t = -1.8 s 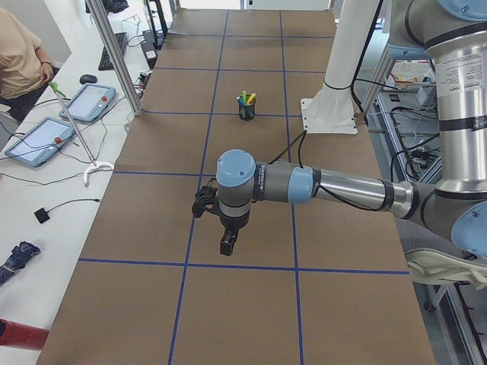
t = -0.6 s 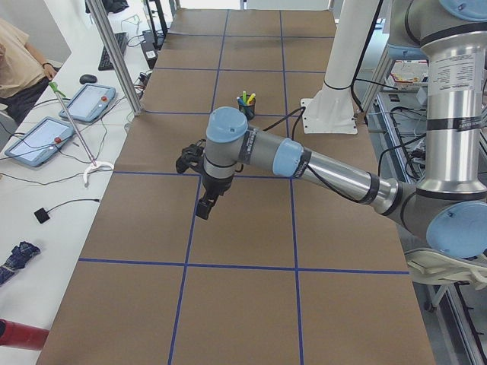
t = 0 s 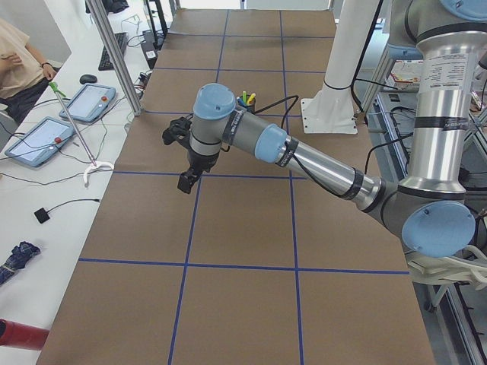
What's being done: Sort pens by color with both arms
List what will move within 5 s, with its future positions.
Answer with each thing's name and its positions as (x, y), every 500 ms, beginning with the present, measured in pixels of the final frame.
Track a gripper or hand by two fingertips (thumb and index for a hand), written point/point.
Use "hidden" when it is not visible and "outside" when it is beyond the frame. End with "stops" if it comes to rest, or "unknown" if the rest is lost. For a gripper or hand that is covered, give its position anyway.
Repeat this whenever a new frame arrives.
human hand on the right: (45, 75)/(49, 79) (41, 73)/(42, 78) (36, 69)/(35, 75) (4, 26)/(2, 22) (2, 23)/(0, 19) (2, 23)/(0, 18) (2, 23)/(0, 18) (2, 22)/(0, 18) (2, 22)/(0, 17) (2, 20)/(0, 15) (2, 19)/(0, 13)
human hand on the left: (15, 56)/(21, 62) (24, 63)/(30, 68) (32, 70)/(37, 74) (33, 73)/(39, 77) stops
robot's left gripper: (187, 180)/(206, 162) (187, 150)/(206, 133) (194, 131)/(208, 115) (208, 114)/(219, 100) (231, 101)/(235, 88) (239, 88)/(239, 79) (240, 93)/(240, 85) (237, 96)/(239, 91) (236, 99)/(237, 94) (236, 102)/(237, 98) (236, 103)/(237, 99)

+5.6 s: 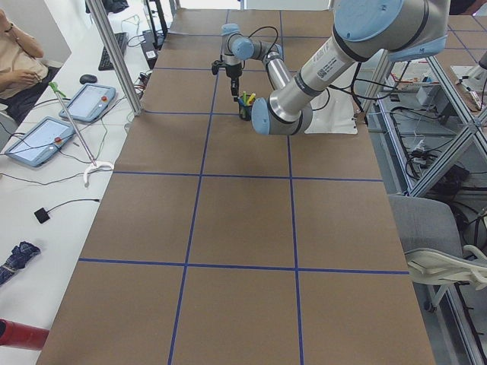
blue pen: (243, 106) (244, 106) (244, 106) (244, 106) (244, 107) (244, 107) (243, 99) (241, 88) (236, 78) (221, 71) (205, 64)
human hand on the right: (2, 17)/(0, 11) (10, 29)/(6, 25) (18, 41)/(12, 38) (24, 49)/(18, 48) (33, 56)/(30, 58) (48, 66)/(50, 69) (53, 68)/(57, 72) stops
human hand on the left: (34, 73)/(40, 78) (22, 65)/(27, 70) (10, 58)/(14, 63) (6, 58)/(10, 63) (5, 59)/(9, 65) outside outside outside outside outside outside
robot's left gripper: (236, 102)/(237, 98) (237, 101)/(238, 98) (237, 103)/(238, 100) (238, 102)/(238, 100) (238, 103)/(239, 100) (238, 102)/(239, 100) (240, 98)/(241, 96) (243, 85)/(243, 83) (232, 69)/(233, 66) (215, 55)/(216, 53) (198, 58)/(199, 55)

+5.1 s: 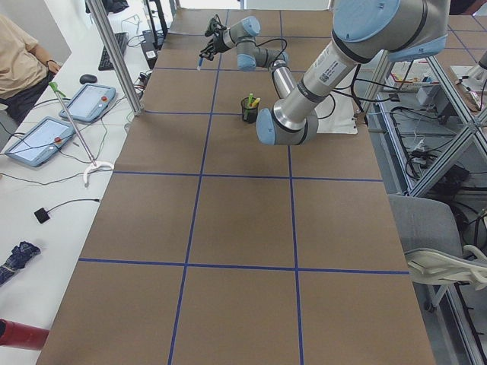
blue pen: (201, 62) (196, 73) (191, 84) (193, 92) (200, 96) stops
robot's left gripper: (196, 60)/(196, 58) (190, 73)/(191, 71) (190, 82)/(190, 80) (193, 81)/(194, 79) (197, 78)/(199, 73) (203, 67)/(206, 61) (212, 61)/(218, 52) (224, 60)/(231, 51) (227, 72)/(236, 64) (214, 94)/(225, 85) (202, 115)/(217, 107)
robot's right gripper: (239, 2)/outside (238, 3)/outside (237, 3)/outside (237, 3)/outside (237, 3)/outside (237, 3)/outside (237, 3)/outside (235, 1)/outside (232, 5)/(232, 1) (225, 29)/(228, 24) (228, 55)/(234, 47)

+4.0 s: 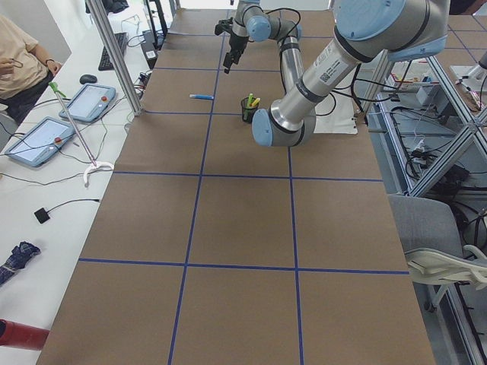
human hand on the left: (11, 60)/(15, 64) (10, 60)/(15, 64) (10, 61)/(15, 64) (10, 62)/(15, 65) (9, 63)/(14, 66) outside outside outside outside (2, 52)/(3, 56) (3, 51)/(5, 55)
robot's left gripper: (226, 74)/(235, 65) (213, 96)/(225, 87) (201, 117)/(216, 108) (197, 132)/(213, 123) (197, 135)/(213, 124) stops
robot's right gripper: (232, 6)/(232, 2) (224, 31)/(227, 26) (228, 56)/(234, 48) (230, 80)/(236, 68) (236, 99)/(242, 85) (246, 106)/(251, 93) (249, 108)/(252, 99) (249, 111)/(251, 105) (251, 110)/(252, 104) stops

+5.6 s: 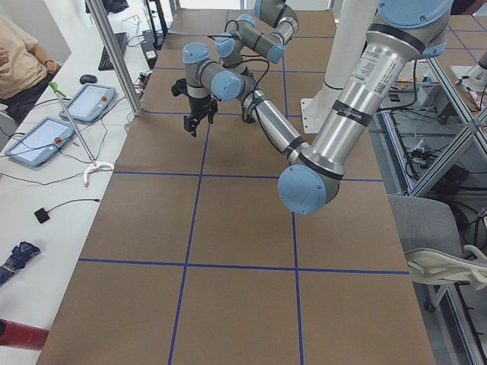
robot's left gripper: (195, 136)/(210, 124) (195, 136)/(211, 124) (195, 136)/(211, 124) (195, 136)/(211, 125) (195, 138)/(211, 126) (195, 140)/(210, 128) (193, 141)/(208, 129) (193, 141)/(208, 129) (193, 141)/(208, 129) (194, 137)/(208, 125) (200, 123)/(212, 110)
robot's right gripper: (253, 101)/(254, 98) (244, 84)/(245, 81) (228, 69)/(229, 67) (211, 70)/(212, 68) (198, 82)/(199, 80) (195, 95)/(196, 92) (201, 101)/(202, 99) (202, 102)/(203, 100) (201, 103)/(204, 97) (196, 98)/(201, 89) (195, 84)/(200, 76)

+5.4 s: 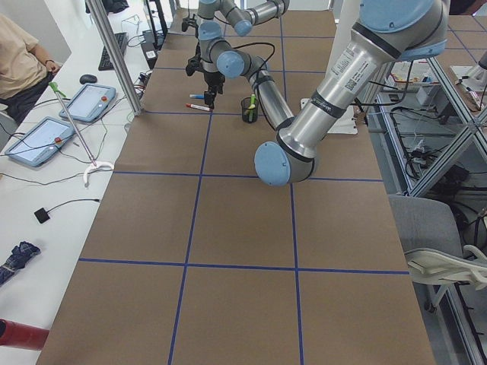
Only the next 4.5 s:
human hand on the right: (50, 69)/(52, 72) (50, 69)/(52, 72) (49, 68)/(51, 72) (45, 68)/(45, 72) (41, 67)/(39, 72) (34, 65)/(30, 70) (35, 64)/(30, 68) stops
human hand on the left: outside outside outside outside (19, 71)/(25, 76) (21, 62)/(28, 65) (21, 61)/(28, 65) stops
robot's left gripper: (212, 108)/(220, 95) (229, 106)/(236, 94) (246, 99)/(249, 87) (252, 86)/(249, 76) (253, 89)/(246, 81) (252, 96)/(246, 90) (251, 102)/(247, 97) (253, 101)/(249, 96) stops
robot's right gripper: (198, 64)/(201, 56) (205, 48)/(206, 41) (209, 43)/(208, 36) stops

